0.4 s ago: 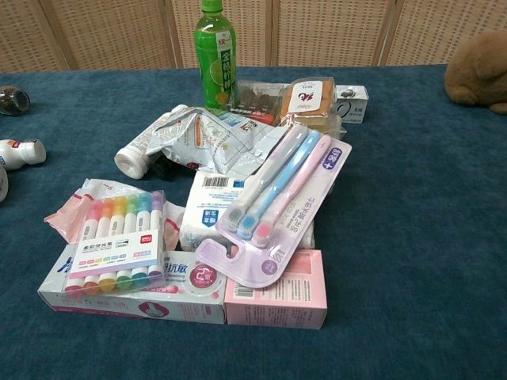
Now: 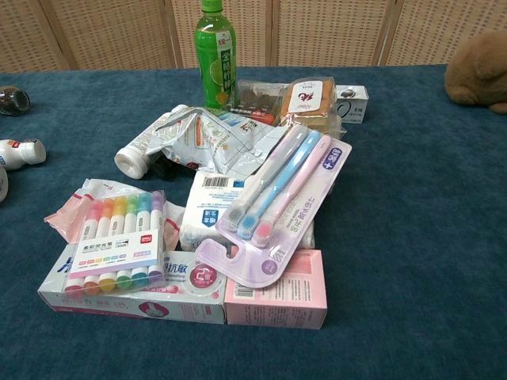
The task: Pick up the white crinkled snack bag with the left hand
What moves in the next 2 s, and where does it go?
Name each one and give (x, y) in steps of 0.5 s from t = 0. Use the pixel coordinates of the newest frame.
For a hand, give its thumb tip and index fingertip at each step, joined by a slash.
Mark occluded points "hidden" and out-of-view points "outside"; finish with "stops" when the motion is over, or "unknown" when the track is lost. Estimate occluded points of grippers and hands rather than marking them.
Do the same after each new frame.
white crinkled snack bag: (215, 142) (215, 142) (215, 142) (208, 141) (151, 61)
left robot hand: outside (0, 111)/(36, 44) (151, 157)/(184, 86) (177, 157)/(189, 113) (116, 94)/(133, 36)

